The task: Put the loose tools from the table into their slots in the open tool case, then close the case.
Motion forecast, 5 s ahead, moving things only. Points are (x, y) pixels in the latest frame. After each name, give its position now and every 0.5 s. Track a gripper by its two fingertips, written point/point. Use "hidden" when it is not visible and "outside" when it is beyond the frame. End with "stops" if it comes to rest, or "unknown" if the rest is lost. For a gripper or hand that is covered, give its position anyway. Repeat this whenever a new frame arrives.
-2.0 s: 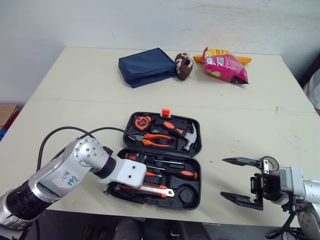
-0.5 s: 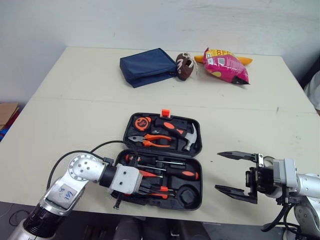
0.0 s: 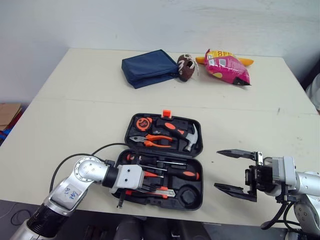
black tape roll: (270, 166) (270, 166) (270, 166) (270, 166) (270, 166) (270, 166) (271, 166) (246, 175) (215, 186) (190, 195) (190, 195)
left gripper: (161, 187)/(160, 190) (140, 159)/(143, 170) (53, 140)/(71, 152) (49, 127)/(70, 141) (80, 127)/(96, 147) (113, 130)/(124, 156) (146, 133)/(153, 166) (150, 141)/(154, 175) (146, 150)/(150, 184) (143, 158)/(145, 192) (139, 159)/(141, 194)
right gripper: (217, 151)/(214, 185) (245, 138)/(234, 167) outside (319, 143)/(309, 164) (306, 149)/(297, 166) (288, 158)/(283, 170) (271, 167)/(268, 173) (244, 177)/(244, 183) (214, 188)/(216, 194) (191, 196)/(195, 203) (189, 193)/(195, 203)

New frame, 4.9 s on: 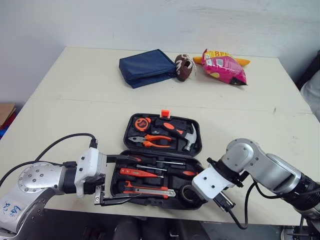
orange utility knife: (149, 193) (149, 193) (149, 193) (149, 193) (149, 193) (149, 191) (155, 181) (155, 175) (155, 175) (155, 174) (155, 171)
black tape roll: (190, 194) (190, 197) (190, 197) (190, 197) (190, 197) (190, 195) (194, 182) (193, 176) (194, 175) (194, 175) (193, 172)
black tool case: (159, 163) (159, 163) (159, 163) (159, 163) (159, 163) (159, 161) (162, 152) (163, 147) (163, 146) (163, 145) (163, 143)
left gripper: (141, 160)/(142, 194) (132, 158)/(135, 191) (120, 151)/(128, 179) (107, 144)/(121, 168) (110, 148)/(113, 153) (122, 148)/(122, 150) (131, 142)/(131, 144) (118, 126)/(125, 131) (112, 113)/(122, 120) (133, 121)/(133, 124) (137, 121)/(135, 124)
right gripper: (191, 195)/(195, 203) (181, 184)/(194, 207) (184, 183)/(191, 197) (187, 182)/(188, 187) (198, 161)/(198, 164) (194, 155)/(194, 157) (194, 146)/(194, 149) (205, 135)/(200, 141) (211, 124)/(203, 131) (195, 125)/(195, 128) (192, 125)/(194, 128)

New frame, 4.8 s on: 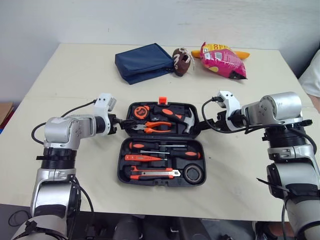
orange utility knife: (155, 173) (155, 168) (155, 164) hidden hidden hidden hidden hidden hidden hidden hidden
black tape roll: (193, 173) (193, 169) (194, 166) hidden hidden hidden hidden hidden hidden hidden hidden
black tool case: (162, 145) (163, 140) (163, 138) (165, 144) (167, 150) (168, 155) (166, 154) (158, 148) (153, 142) stops
left gripper: (137, 121)/(135, 125) (137, 120)/(136, 123) (132, 119)/(132, 124) (105, 124)/(113, 133) (78, 129)/(94, 142) (72, 125)/(89, 139) (116, 116)/(121, 122) (133, 134)/(134, 136) (127, 135)/(128, 137) (140, 125)/(141, 128) (171, 131)/(172, 133)
right gripper: (192, 126)/(194, 130) (193, 123)/(195, 126) (196, 122)/(197, 126) (208, 129)/(206, 138) (219, 137)/(215, 149) (224, 155)/(220, 166) (206, 179)/(206, 181) (185, 159)/(185, 161) (185, 136)/(184, 138) (190, 136)/(190, 138) (180, 139)/(180, 141)

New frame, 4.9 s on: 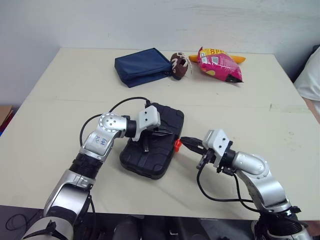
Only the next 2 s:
left gripper: (171, 131)/(173, 134) (170, 131)/(170, 133) (168, 131)/(168, 133) (165, 131)/(166, 133) (164, 131)/(165, 134)
right gripper: (181, 138)/(180, 140) (178, 143)/(178, 145) (175, 147)/(175, 149) (172, 144)/(172, 146) (169, 135)/(169, 137)

